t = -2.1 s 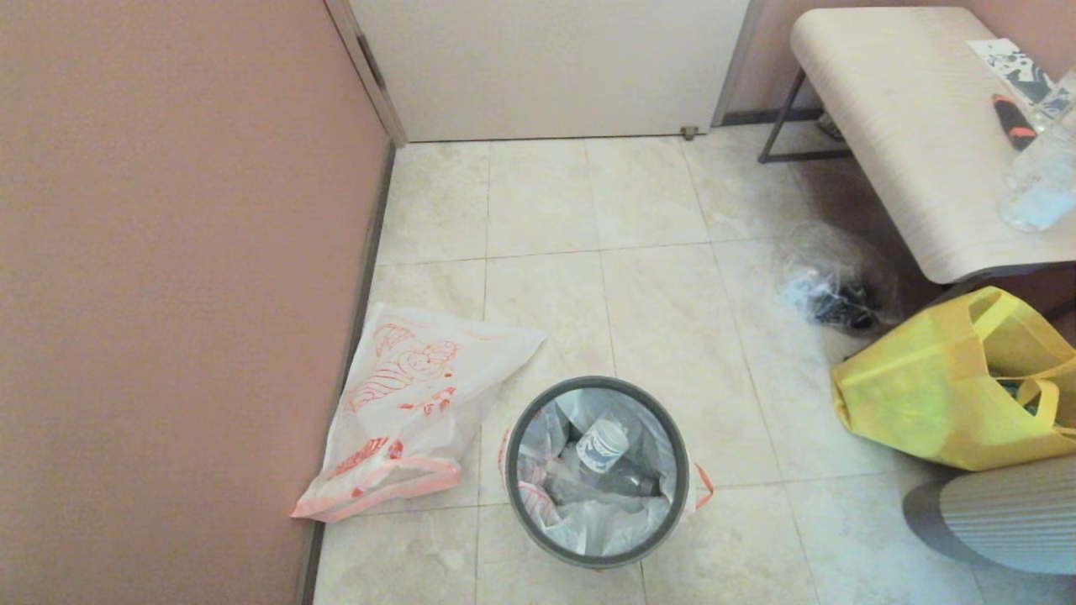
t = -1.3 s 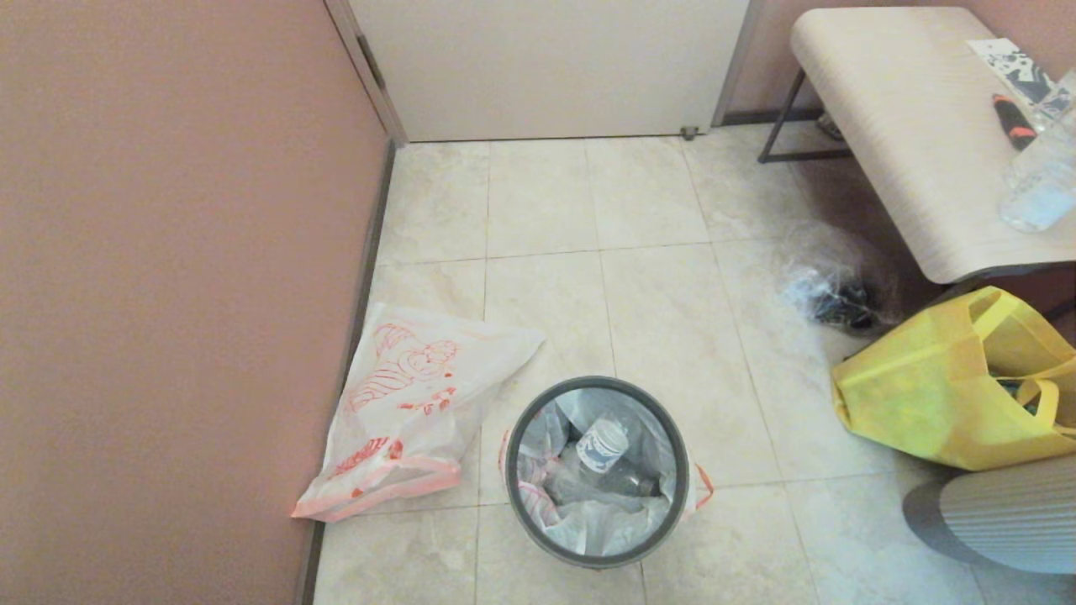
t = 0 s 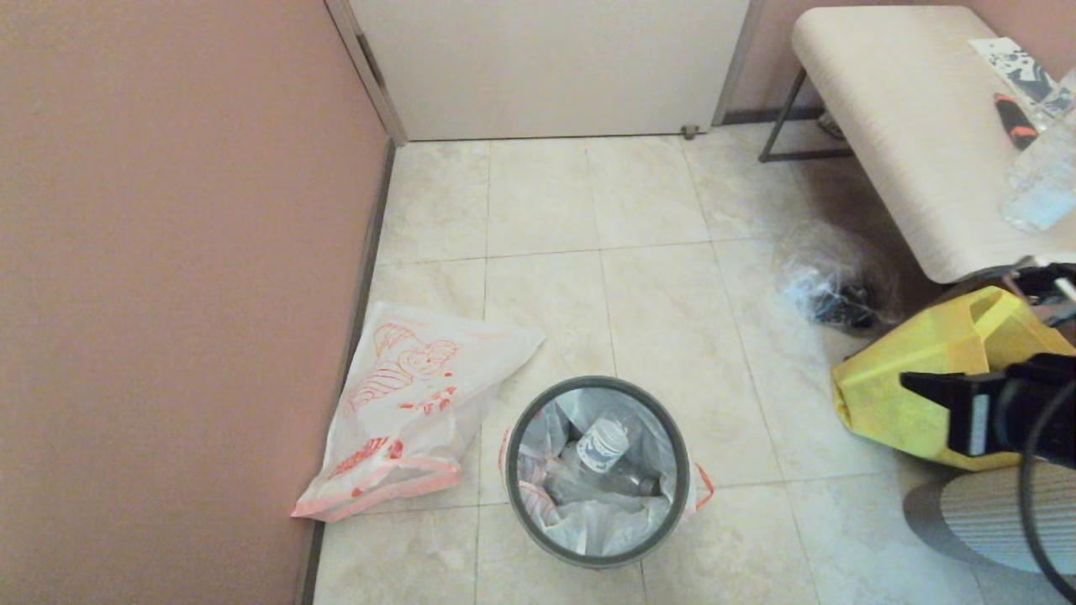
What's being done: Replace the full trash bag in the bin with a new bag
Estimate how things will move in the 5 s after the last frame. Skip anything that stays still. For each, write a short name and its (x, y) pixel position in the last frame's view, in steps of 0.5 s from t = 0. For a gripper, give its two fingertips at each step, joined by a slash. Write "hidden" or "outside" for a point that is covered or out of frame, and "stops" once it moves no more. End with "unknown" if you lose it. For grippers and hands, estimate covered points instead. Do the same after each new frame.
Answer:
grey bin rim ring: (597, 471) (597, 471) (597, 471) (597, 471) (592, 469) (581, 467) (642, 406) (705, 347) (718, 378) (730, 410) (737, 426)
robot's right gripper: (904, 373)/(906, 373) (754, 413)/(755, 413) (690, 437)/(707, 435) (670, 442)/(701, 437) (686, 434)/(689, 434) (666, 428)/(668, 428) (678, 418)/(681, 418) (821, 328)/(824, 328) (863, 342)/(866, 343) (854, 386)/(856, 386) (833, 410)/(875, 413)

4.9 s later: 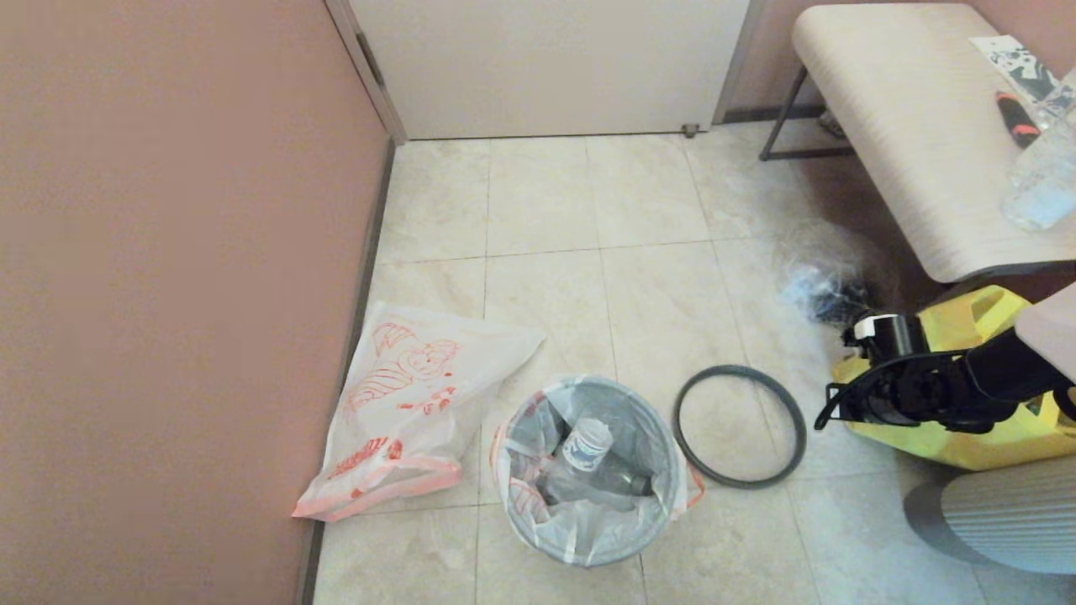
robot's right gripper: (838, 403)/(870, 406) (816, 441)/(851, 443) (792, 490)/(796, 490) (723, 486)/(767, 485) (698, 481)/(756, 480) (687, 480)/(749, 478) (683, 478)/(746, 477) (706, 480)/(735, 478) (723, 474)/(724, 474) (714, 467)/(715, 467) (693, 462)/(694, 462)

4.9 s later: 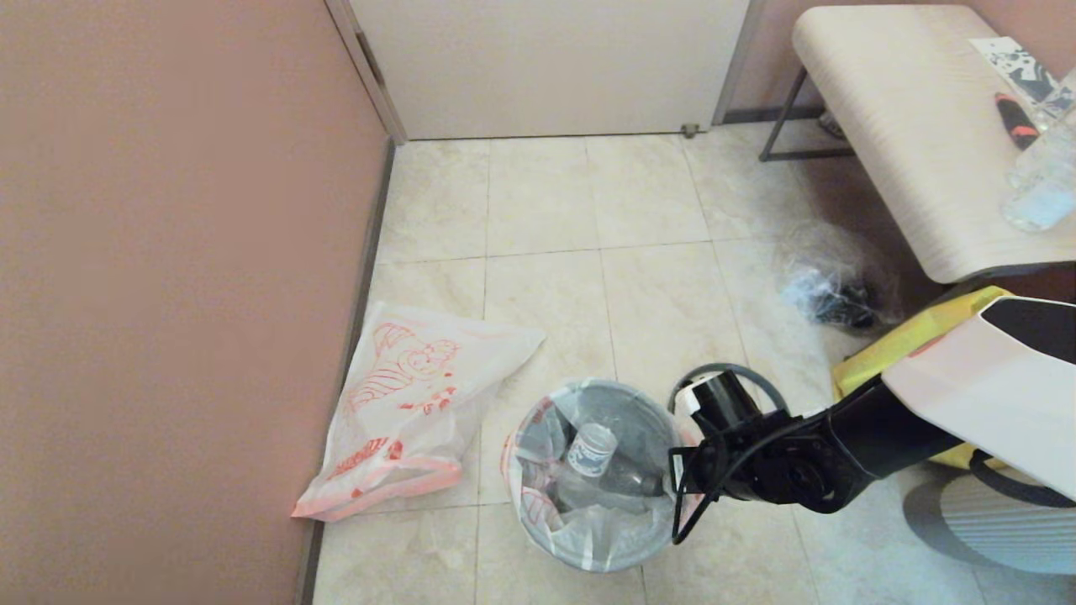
robot's left gripper: outside outside outside outside outside outside outside (258, 466)/(260, 466) (425, 425)/(454, 437) (469, 402)/(512, 420) (504, 417)/(528, 429)
robot's right gripper: (695, 464)/(696, 464) (683, 456)/(684, 456) (661, 449)/(662, 449) (641, 443)/(642, 442) stops

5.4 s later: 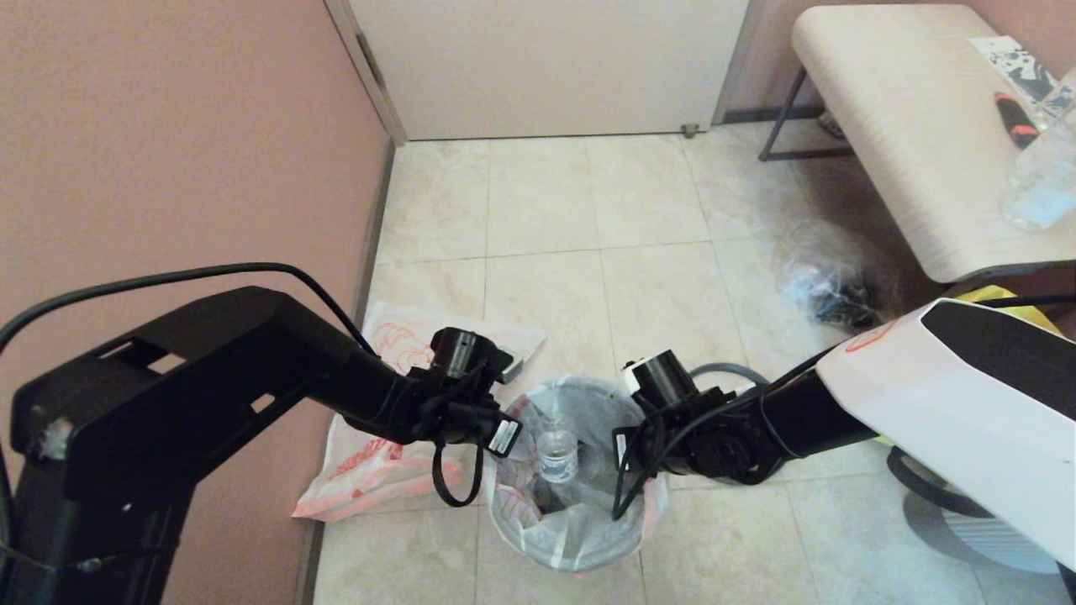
full white trash bag: (577, 472) (593, 473) (595, 472) (590, 468) (587, 464) (589, 460) (594, 435) (643, 341) (738, 219) (837, 107) (786, 206)
black trash bin: (580, 474) (594, 475) (604, 478) (611, 483) (618, 481) stops
robot's left gripper: (502, 434)/(505, 435) (520, 435)/(523, 437) (536, 439)/(538, 441) (540, 440)/(542, 442) (533, 423)/(547, 432) (522, 388)/(565, 412) (463, 426)/(489, 438) (423, 509)/(425, 510) (436, 584)/(437, 584) outside outside
robot's right gripper: (637, 443)/(639, 443) (635, 434)/(636, 433) (637, 404)/(638, 404) (630, 369)/(631, 369) (626, 351)/(628, 351) (638, 356)/(639, 356) (655, 311)/(657, 311) (742, 79)/(744, 80) outside outside (915, 18)/(918, 18)

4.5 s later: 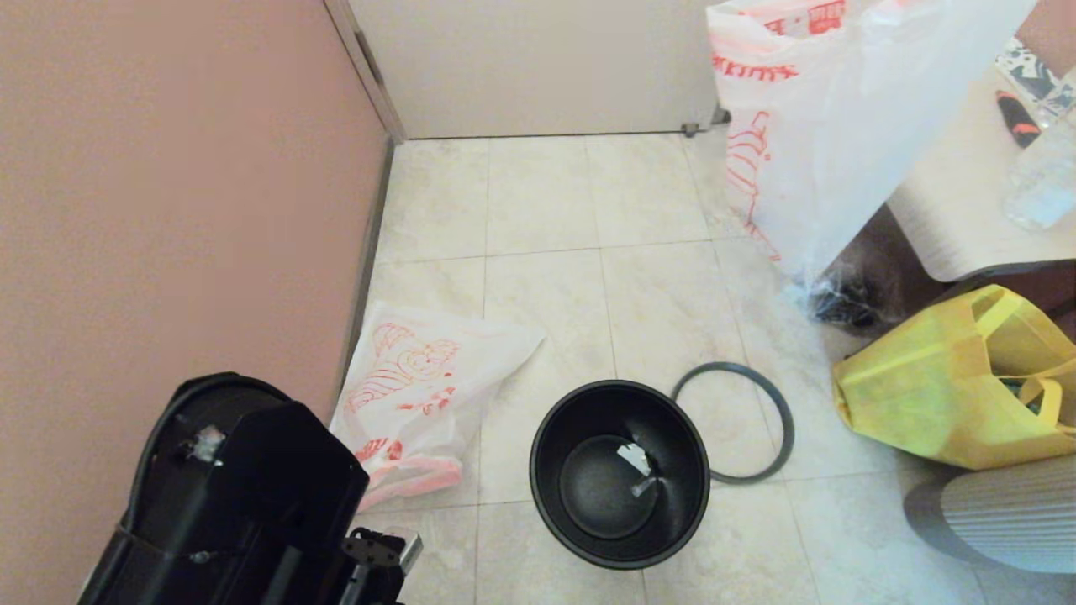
full white trash bag: (841, 101) (789, 200) (745, 288) (746, 298) (753, 303) (749, 307) (724, 304) (715, 302) (708, 299) stops
robot's right gripper: outside outside (839, 206)/(841, 205) (844, 241)/(858, 239) (844, 245)/(905, 235) (852, 325)/(943, 323) (787, 278)/(856, 308) (877, 325)/(880, 326) outside (920, 366)/(920, 366) outside

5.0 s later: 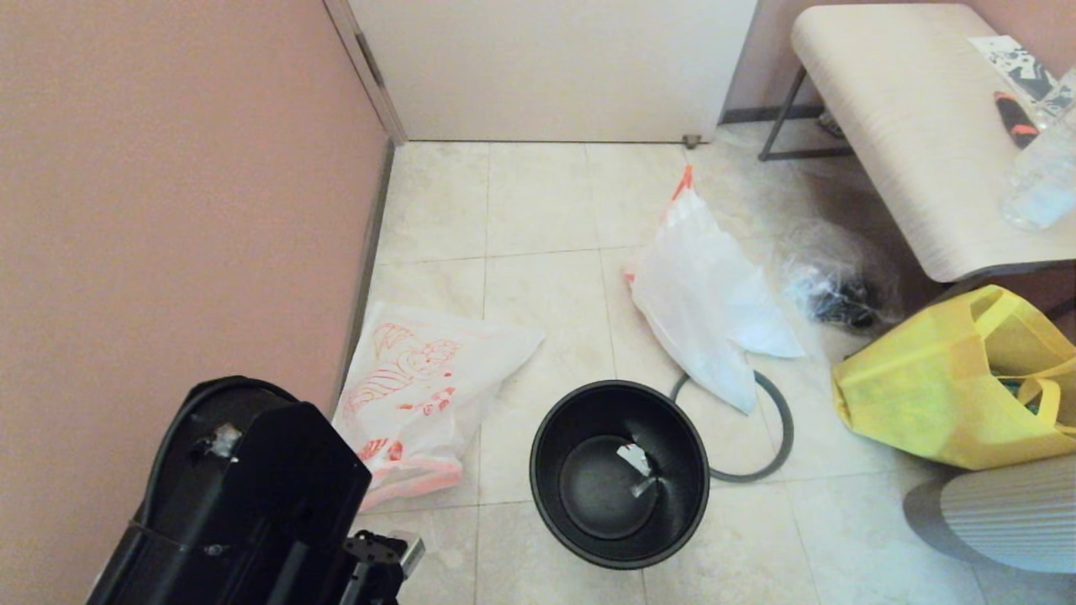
empty white bag with red print: (412, 403) (412, 403) (412, 403) (412, 403) (412, 403) (412, 403) (412, 403) (412, 403) (415, 397) (417, 391) (405, 427)
robot's left gripper: outside outside outside (396, 545)/(397, 546) (367, 456)/(368, 457) (370, 457)/(373, 459) (353, 481)/(389, 510) (347, 462)/(396, 494) (369, 448)/(398, 463) (376, 434)/(377, 434) (369, 454)/(370, 454)

